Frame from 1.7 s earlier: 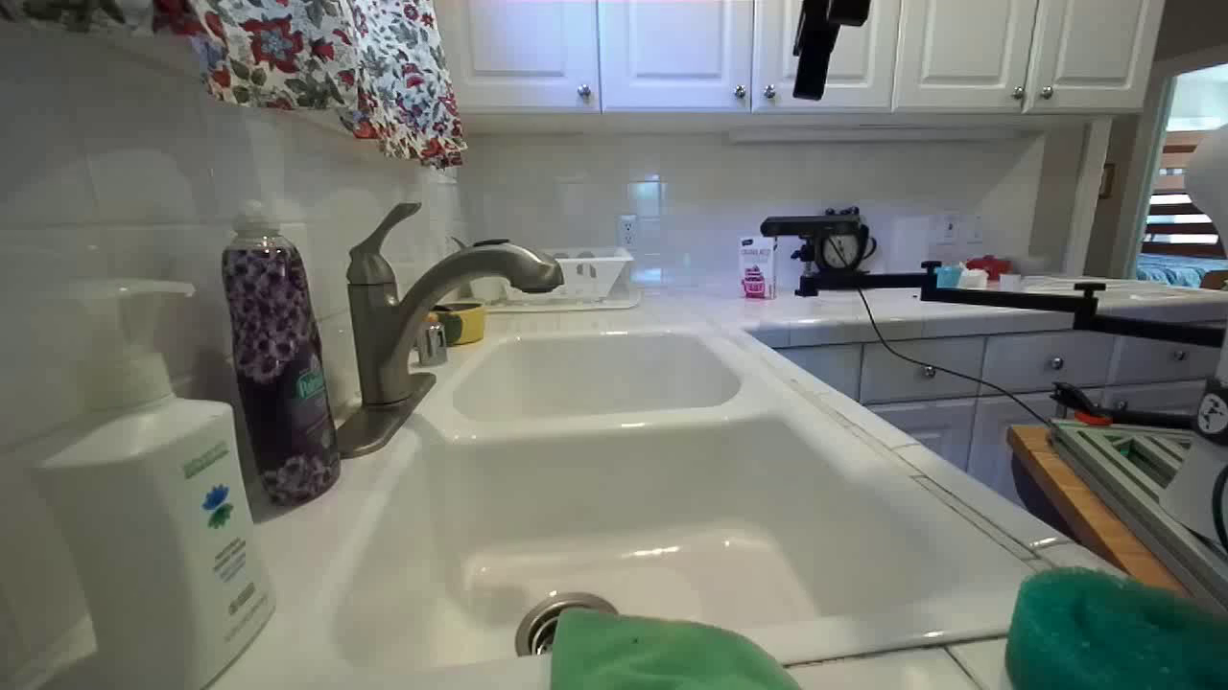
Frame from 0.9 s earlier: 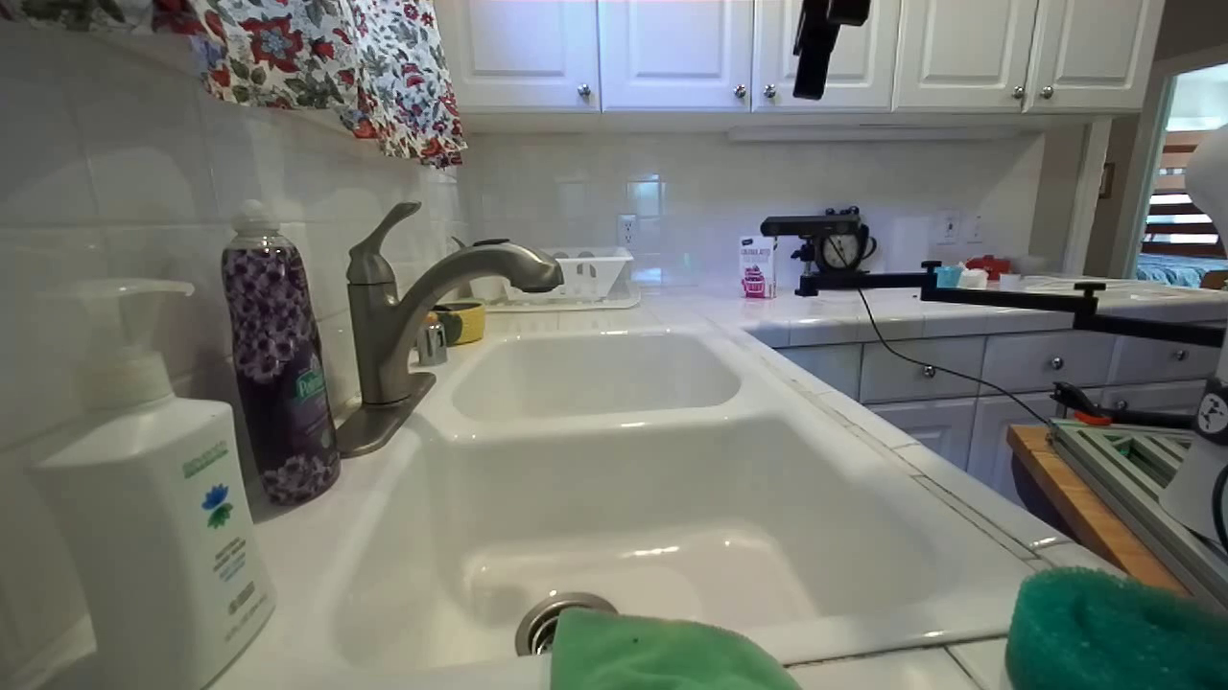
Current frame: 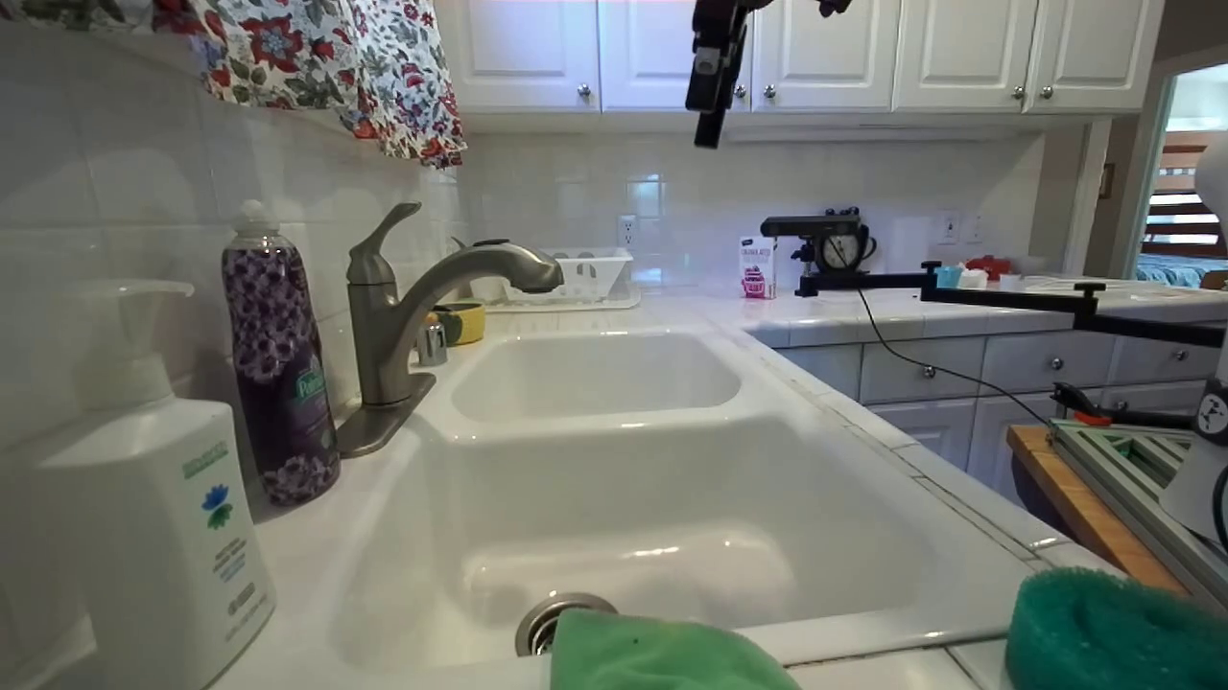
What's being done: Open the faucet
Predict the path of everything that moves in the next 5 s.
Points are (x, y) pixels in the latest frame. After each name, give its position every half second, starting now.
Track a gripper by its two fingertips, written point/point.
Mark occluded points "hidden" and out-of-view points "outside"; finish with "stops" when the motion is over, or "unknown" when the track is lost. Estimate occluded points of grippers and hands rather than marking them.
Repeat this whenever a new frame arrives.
gripper: (704, 147)/(699, 115) (630, 144)/(610, 123) (564, 154)/(537, 146) (525, 158)/(491, 153) (525, 158)/(490, 153) (501, 172)/(464, 173) (468, 176)/(427, 178) (455, 196)/(410, 201) (447, 201)/(399, 207) (451, 204)/(402, 212) (463, 205)/(416, 214)

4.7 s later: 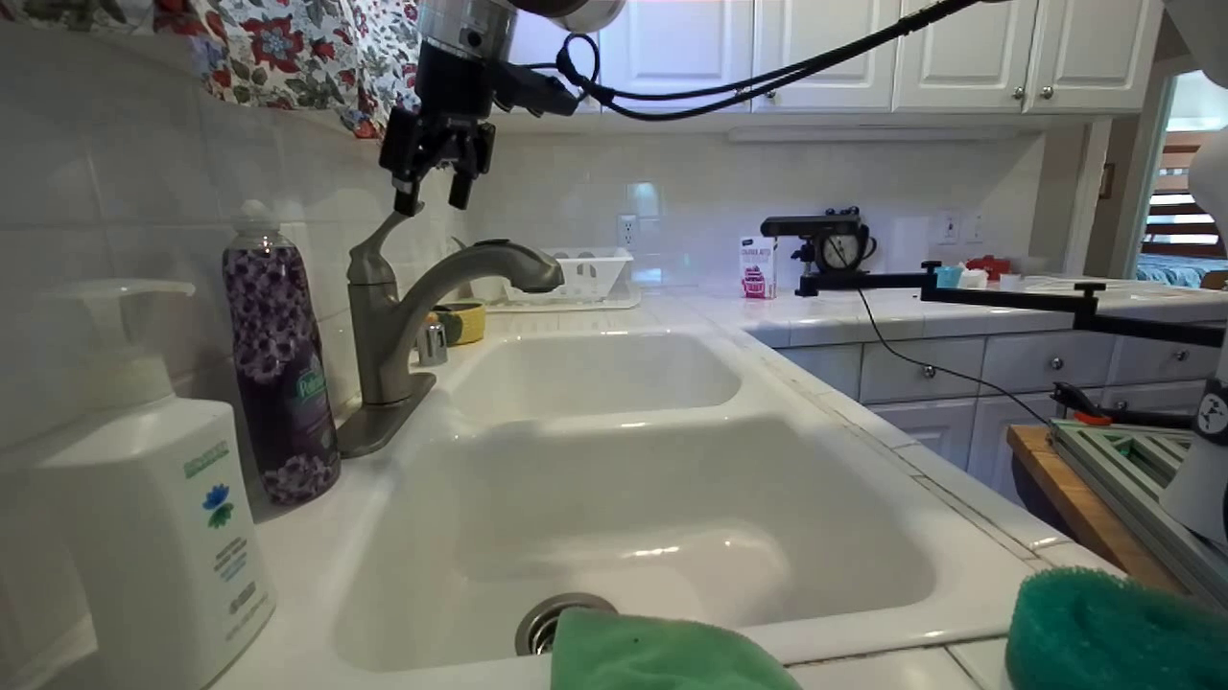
gripper: (454, 204)/(406, 213) (468, 203)/(423, 214) (479, 200)/(436, 213) (482, 198)/(441, 213) (448, 181)/(402, 191) (458, 181)/(429, 201) (454, 178)/(432, 202) (441, 178)/(416, 189) (458, 188)/(447, 193) (448, 187)/(445, 191) (447, 194)/(446, 199)

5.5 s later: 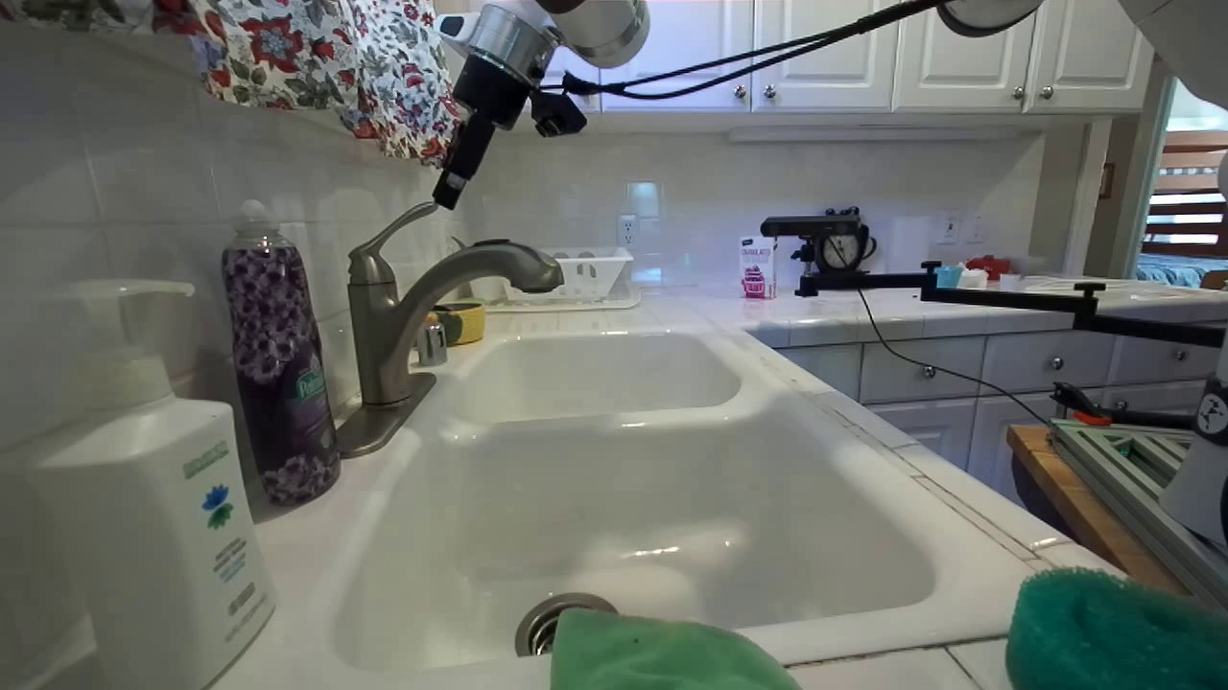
gripper: (440, 201)/(444, 208) (431, 210)/(436, 218) (423, 216)/(426, 220) (419, 213)/(422, 216) (405, 204)/(408, 208) (397, 201)/(400, 205) (386, 153)/(392, 161) (405, 141)/(412, 139) (476, 120)/(478, 109) (501, 118)/(499, 107) (502, 118)/(499, 107)

